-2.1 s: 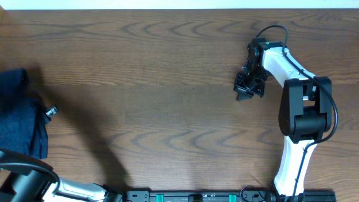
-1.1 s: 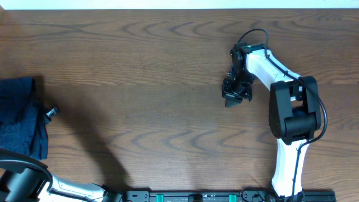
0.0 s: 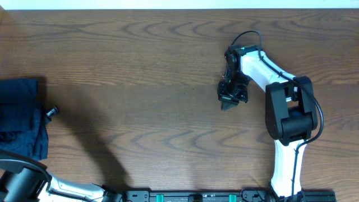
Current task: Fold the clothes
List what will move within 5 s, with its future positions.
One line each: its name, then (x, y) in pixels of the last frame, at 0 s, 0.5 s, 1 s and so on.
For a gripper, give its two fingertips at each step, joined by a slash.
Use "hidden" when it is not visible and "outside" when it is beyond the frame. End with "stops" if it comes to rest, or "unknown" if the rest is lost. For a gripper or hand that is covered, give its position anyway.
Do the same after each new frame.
dark blue folded garment: (20, 122) (20, 122) (20, 122) (20, 122) (20, 122) (20, 128) stops
robot's left gripper: outside (10, 141)/(4, 116) outside outside outside outside outside (1, 112)/(1, 111) (26, 42)/(27, 41) (103, 35)/(104, 35) (129, 48)/(130, 48)
robot's right gripper: (222, 109)/(224, 109) (217, 107)/(225, 109) (218, 108)/(224, 109) (222, 110)/(222, 110) (221, 115)/(221, 115) (222, 117)/(222, 117) (222, 117)/(222, 117) (221, 117)/(221, 117) (240, 84)/(240, 84) (295, 46)/(295, 46) (332, 30)/(335, 31)

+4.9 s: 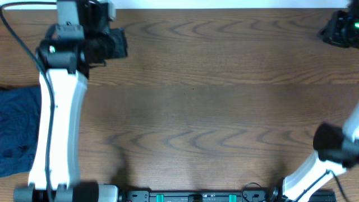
robot's left gripper: (124, 42)/(125, 42) (107, 91)/(108, 91) (64, 139)/(94, 143) (57, 141)/(102, 147) (57, 144)/(102, 150) (51, 109)/(99, 115) (52, 114)/(94, 110) (70, 117)/(103, 109) (80, 124)/(108, 114) (75, 126)/(103, 114) (75, 126)/(103, 114)
robot's right gripper: (321, 33)/(321, 33) (333, 54)/outside (337, 74)/outside stops

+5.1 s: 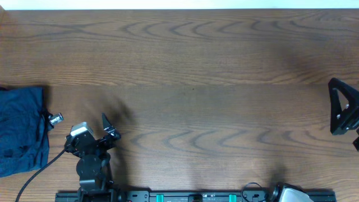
robot's right gripper: (337, 74)/outside (337, 74)/outside (341, 76)/outside (286, 114)/(331, 101) (255, 123)/(288, 109) (247, 126)/(275, 114) stops

